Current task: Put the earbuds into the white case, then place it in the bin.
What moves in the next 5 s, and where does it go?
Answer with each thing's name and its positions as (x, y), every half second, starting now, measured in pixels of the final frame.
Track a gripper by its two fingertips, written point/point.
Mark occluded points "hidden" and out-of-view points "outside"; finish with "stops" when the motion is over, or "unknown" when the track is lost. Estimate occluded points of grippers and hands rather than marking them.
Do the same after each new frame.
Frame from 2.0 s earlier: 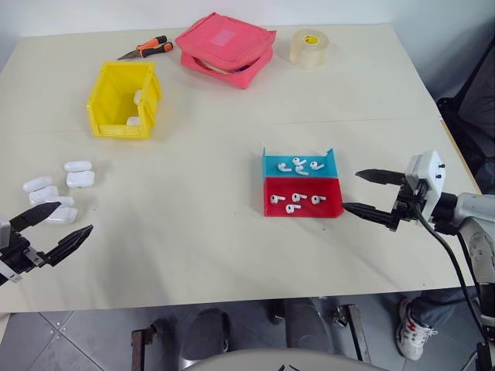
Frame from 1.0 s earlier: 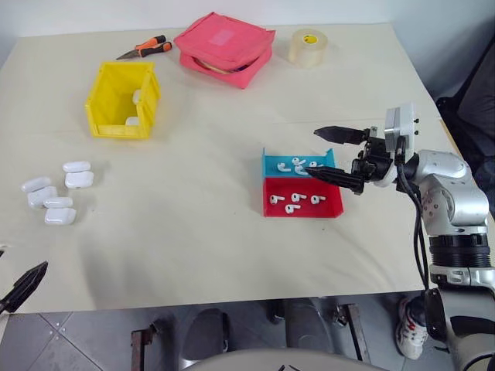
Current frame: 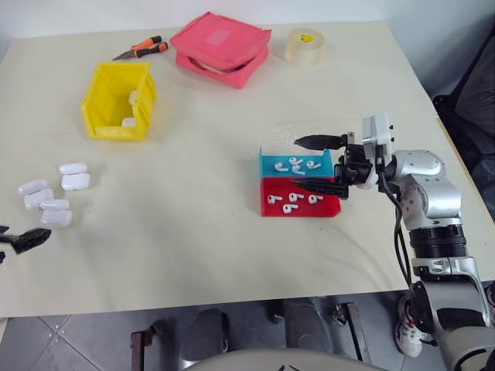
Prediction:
white earbud case: (56, 214) (53, 213) (56, 211) (59, 207) (127, 186) (195, 165) (224, 172) (235, 166) (251, 188) (253, 201) (250, 205)
white earbud: (315, 199) (312, 199) (314, 199) (316, 199) (318, 199) (319, 199) (321, 199) (322, 199) (323, 200) (326, 201) (327, 201)
white earbud: (312, 165) (310, 165) (312, 165) (315, 165) (316, 165) (318, 165) (319, 166) (320, 166) (322, 166) (325, 167) (326, 168)
red tray: (300, 197) (299, 196) (300, 196) (302, 196) (304, 196) (305, 196) (306, 197) (307, 197) (308, 197) (311, 198) (312, 199)
blue tray: (296, 165) (295, 164) (296, 164) (299, 165) (301, 164) (302, 164) (304, 164) (305, 165) (306, 165) (309, 166) (310, 166)
left gripper: (9, 227)/(51, 230) (48, 215)/(71, 223) (54, 213)/(75, 220) (62, 205)/(81, 212) (125, 180)/(145, 199) (188, 156)/(209, 185) (218, 158)/(234, 197) (230, 154)/(245, 193) (247, 176)/(260, 213) (249, 188)/(260, 226) (247, 191)/(259, 229)
right gripper: (294, 142)/(290, 181) (293, 148)/(289, 186) (293, 148)/(288, 186) (287, 150)/(283, 188) (294, 154)/(289, 192) (302, 158)/(295, 196) (314, 172)/(303, 209) (323, 177)/(309, 215) (325, 183)/(310, 219) (335, 194)/(321, 223) (340, 200)/(329, 225)

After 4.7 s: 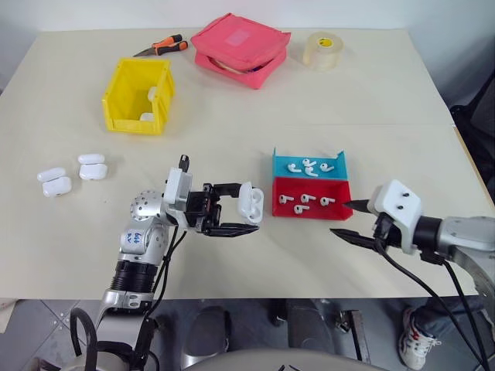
white earbud case: (251, 203) (250, 206) (250, 209) (251, 207) (252, 208) (253, 207) (253, 206) (252, 200) (251, 187) (248, 182) (247, 190)
white earbud: (327, 201) (328, 201) (328, 202) (327, 202) (327, 202) (327, 201) (325, 200) (312, 187) (282, 163) (252, 171) (248, 174)
left gripper: (247, 189)/(259, 228) (247, 192)/(259, 230) (247, 195)/(258, 233) (248, 193)/(259, 231) (249, 194)/(260, 231) (250, 194)/(261, 231) (250, 193)/(261, 230) (250, 187)/(261, 224) (248, 176)/(259, 211) (245, 171)/(257, 206) (245, 179)/(257, 214)
right gripper: (343, 203)/(329, 230) (338, 197)/(329, 223) (333, 191)/(328, 216) (324, 192)/(323, 210) (324, 192)/(322, 209) (323, 192)/(322, 208) (321, 193)/(320, 206) (308, 181)/(306, 191) (278, 156)/(275, 168) (249, 164)/(245, 177) (246, 166)/(242, 179)

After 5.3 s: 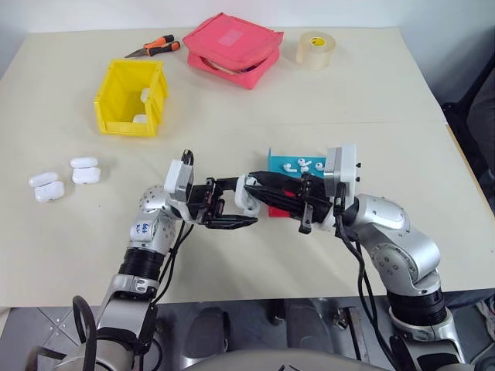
white earbud case: (247, 196) (248, 195) (247, 189) (249, 181) (244, 171) (244, 165) (234, 168) (228, 176) (231, 178) (233, 180) (234, 182)
white earbud: (251, 182) (254, 185) (252, 179) (253, 172) (249, 163) (249, 157) (238, 159) (231, 167) (234, 169) (236, 171) (237, 172)
left gripper: (246, 183)/(258, 220) (247, 182)/(259, 219) (244, 176)/(256, 212) (246, 169)/(259, 204) (241, 161)/(255, 193) (241, 156)/(254, 188) (230, 158)/(246, 189) (224, 166)/(242, 197) (227, 168)/(245, 199) (228, 169)/(246, 201) (229, 171)/(247, 202)
right gripper: (248, 174)/(244, 186) (251, 178)/(248, 191) (253, 165)/(247, 189) (275, 161)/(268, 183) (360, 196)/(343, 216) (422, 217)/(390, 245) (359, 151)/(340, 187) (330, 155)/(321, 173) (327, 153)/(318, 169) stops

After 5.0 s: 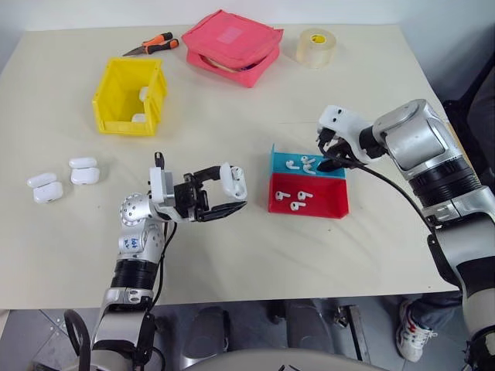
white earbud case: (234, 182) (233, 182) (233, 182) (233, 181) (233, 181) (234, 180) (240, 176) (250, 174) (254, 170) (255, 172) (255, 174)
white earbud: (237, 172) (235, 172) (235, 172) (235, 172) (235, 172) (237, 171) (244, 167) (255, 166) (259, 160) (261, 163) (262, 164)
white earbud: (323, 165) (322, 164) (322, 163) (322, 163) (322, 163) (319, 159) (301, 147) (274, 161) (258, 170) (256, 174) (255, 177)
left gripper: (229, 171)/(247, 202) (228, 172)/(247, 202) (228, 172)/(247, 202) (228, 171)/(247, 202) (228, 171)/(247, 202) (230, 170)/(247, 201) (236, 164)/(252, 198) (246, 163)/(259, 198) (250, 158)/(262, 194) stops
right gripper: (323, 154)/(316, 169) (323, 155)/(317, 169) (319, 156)/(314, 170) (320, 158)/(317, 167) (321, 158)/(318, 166) (318, 154)/(316, 162) (299, 141)/(295, 151) (273, 155)/(269, 166) (257, 165)/(252, 175) (255, 169)/(250, 179) (255, 172)/(249, 182)

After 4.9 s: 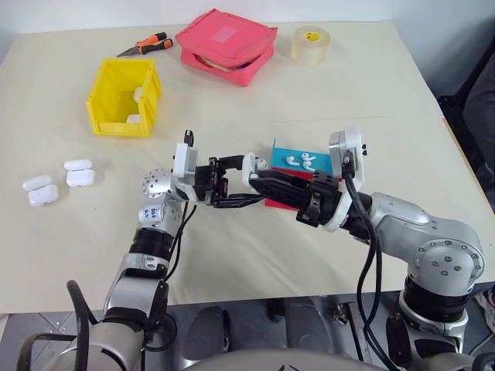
white earbud case: (255, 173) (256, 175) (257, 177) (260, 175) (259, 169) (258, 166) (259, 167) (257, 166) (254, 165) (249, 155) (231, 143)
white earbud: (261, 164) (262, 166) (263, 169) (265, 167) (264, 161) (263, 158) (264, 159) (262, 158) (259, 156) (254, 147) (235, 135)
white earbud: (254, 177) (256, 179) (257, 181) (261, 178) (263, 170) (263, 166) (266, 171) (264, 170) (261, 168) (263, 160) (241, 151)
left gripper: (252, 161)/(265, 196) (253, 163)/(265, 198) (254, 165)/(266, 201) (256, 164)/(268, 198) (256, 160)/(269, 192) (255, 158)/(268, 189) (255, 158)/(268, 189) (253, 158)/(267, 189) (250, 156)/(264, 188) (245, 148)/(261, 180) (227, 137)/(245, 167)
right gripper: (254, 172)/(249, 182) (256, 174)/(250, 183) (258, 176)/(251, 184) (262, 174)/(255, 181) (264, 166)/(257, 172) (264, 163)/(258, 169) (267, 167)/(260, 175) (266, 164)/(257, 175) (265, 160)/(254, 175) (282, 158)/(269, 173) (315, 168)/(301, 185)

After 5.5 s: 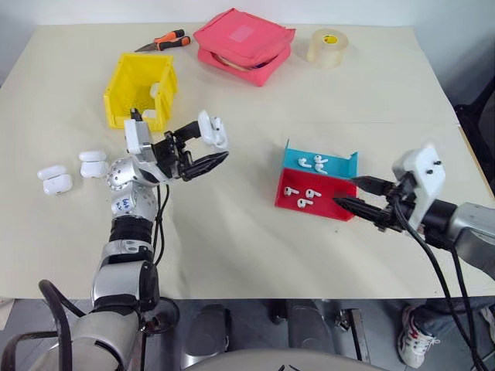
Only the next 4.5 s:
white earbud case: (213, 131) (205, 124) (214, 141) (223, 154) (224, 157) (224, 159) (224, 162) stops
white earbud: (216, 123) (208, 116) (218, 133) (226, 146) (227, 149) (227, 151) (227, 154) stops
red tray: (316, 194) (315, 193) (314, 193) (312, 193) (306, 191) stops
blue tray: (320, 162) (318, 162) (318, 162) (315, 161) (308, 159) stops
left gripper: (207, 126)/(229, 153) (200, 120)/(221, 145) (209, 135)/(229, 164) (218, 148)/(238, 177) (218, 151)/(239, 180) (218, 152)/(239, 181) (219, 155)/(240, 184) stops
right gripper: (350, 180)/(333, 199) (398, 175)/(365, 199) (370, 156)/(350, 174) (336, 144)/(327, 157) (313, 135)/(306, 148) (307, 142)/(300, 154) (308, 145)/(301, 157) (307, 147)/(301, 160) stops

